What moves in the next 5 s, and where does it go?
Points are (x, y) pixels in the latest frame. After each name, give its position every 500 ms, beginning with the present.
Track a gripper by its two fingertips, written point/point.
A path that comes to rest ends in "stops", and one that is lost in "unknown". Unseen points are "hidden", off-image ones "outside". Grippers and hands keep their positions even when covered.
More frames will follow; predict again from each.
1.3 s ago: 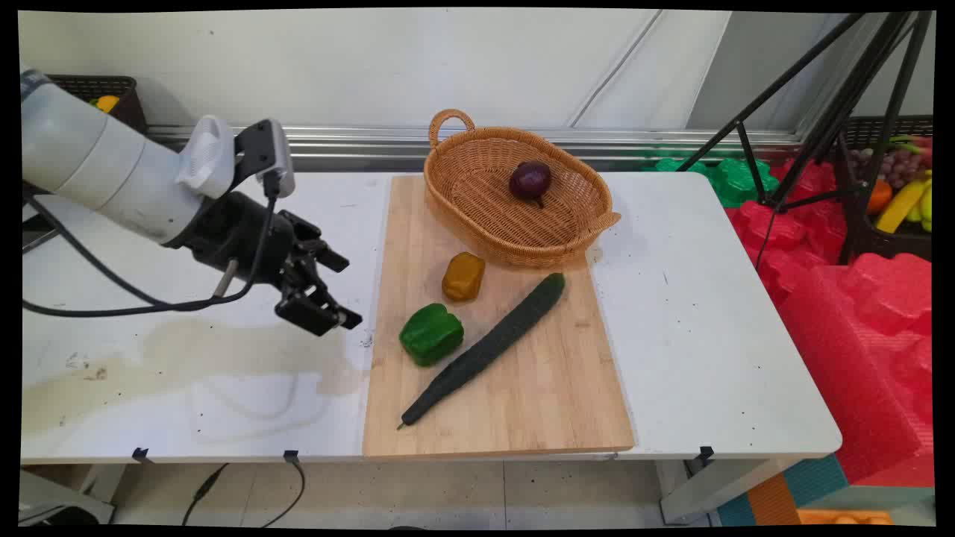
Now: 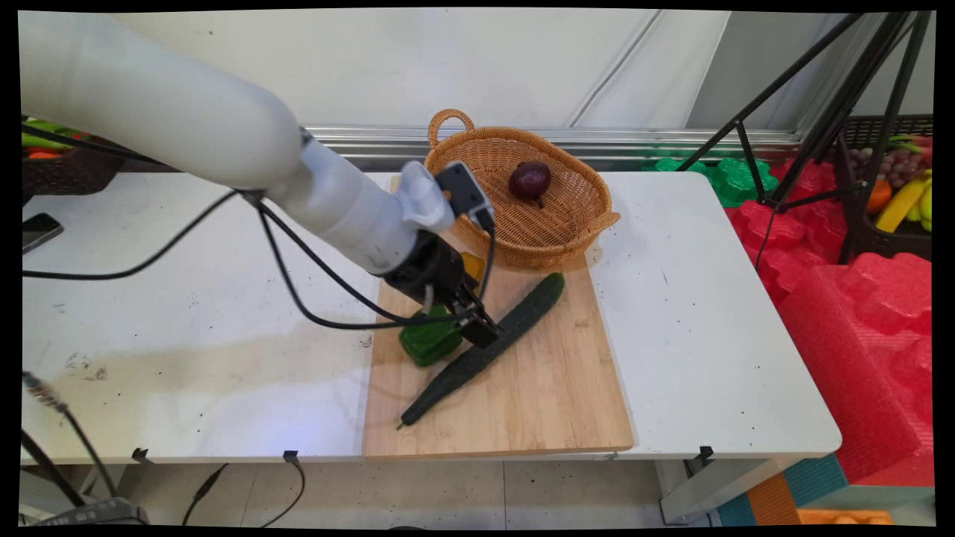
dark green cucumber: (488, 348) (488, 348) (488, 348) (488, 347) (495, 338) (515, 303) (531, 241) (527, 178) (512, 144) (498, 140) (486, 151)
black robot gripper: (491, 340)/(467, 313) (509, 357)/(478, 324) (512, 361)/(479, 328) (505, 354)/(484, 331) (508, 341)/(494, 325) (527, 302)/(513, 289) (544, 236)/(528, 225) (544, 167)/(525, 159) (531, 131)/(511, 125) (516, 123)/(494, 120) (501, 133)/(479, 130)

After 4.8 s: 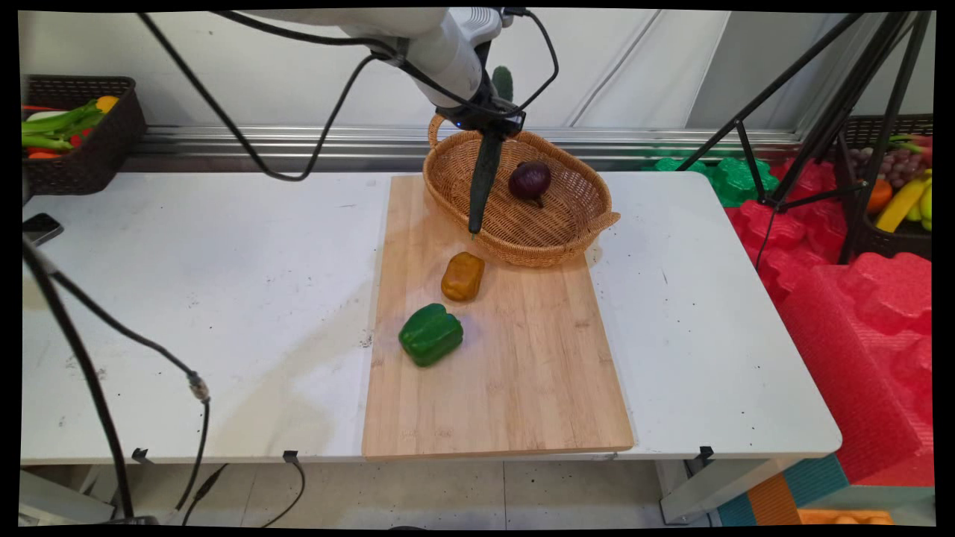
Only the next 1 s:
dark green cucumber: (489, 145) (485, 160) (491, 176)
black robot gripper: (506, 127)/(483, 124) (498, 142)/(475, 140) (507, 152)/(457, 150)

